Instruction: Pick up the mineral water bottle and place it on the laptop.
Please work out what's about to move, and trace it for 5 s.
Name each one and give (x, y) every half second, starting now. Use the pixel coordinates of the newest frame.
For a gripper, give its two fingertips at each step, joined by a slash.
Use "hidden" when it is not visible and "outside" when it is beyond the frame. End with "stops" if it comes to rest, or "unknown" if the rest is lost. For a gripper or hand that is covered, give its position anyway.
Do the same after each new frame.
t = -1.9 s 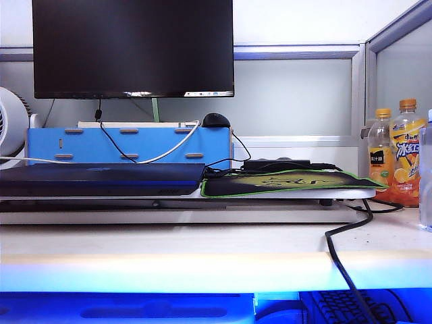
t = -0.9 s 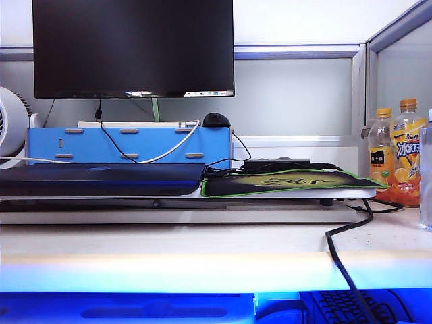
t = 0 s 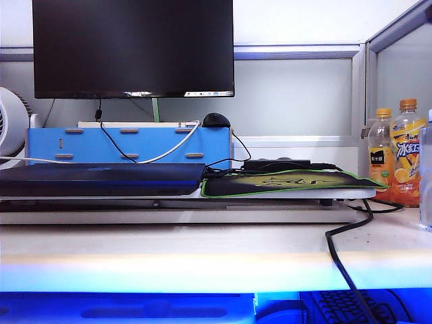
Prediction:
clear mineral water bottle: (431, 171) (431, 171) (431, 171) (431, 171) (431, 171) (431, 171) (431, 170) (431, 163) (431, 142) (393, 89) (323, 28)
robot's right gripper: outside (422, 89)/outside (425, 120)/outside (417, 146)/outside (415, 171)/outside (416, 160)/outside (419, 164)/outside outside (427, 147)/outside (387, 68)/(407, 72) (305, 10)/(320, 19)

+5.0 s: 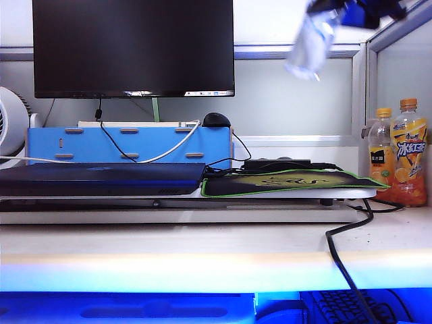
clear mineral water bottle: (319, 26) (256, 23) (190, 30) (148, 41) (127, 67) (116, 93) (105, 112) (103, 115) stops
robot's right gripper: (303, 8)/(319, 17) (239, 7)/(253, 18) (173, 16)/(188, 28) (128, 33)/(145, 41) (108, 65)/(127, 71) (102, 93)/(121, 96) (89, 112)/(109, 114) (89, 115)/(109, 117) (74, 106)/(113, 109) (68, 86)/(115, 91) (114, 9)/(160, 9)

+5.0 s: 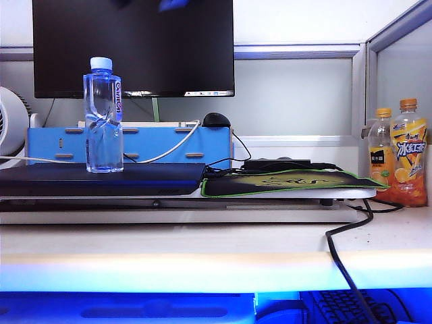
robot's right gripper: (118, 5)/(164, 5) outside outside outside outside outside outside outside outside (397, 52)/outside (399, 136)/outside

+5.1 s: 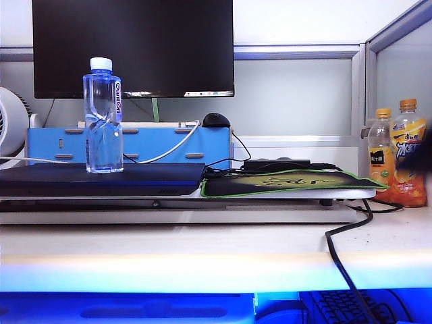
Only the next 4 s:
robot's right gripper: (401, 156)/outside (412, 155)/outside outside outside outside outside outside outside outside

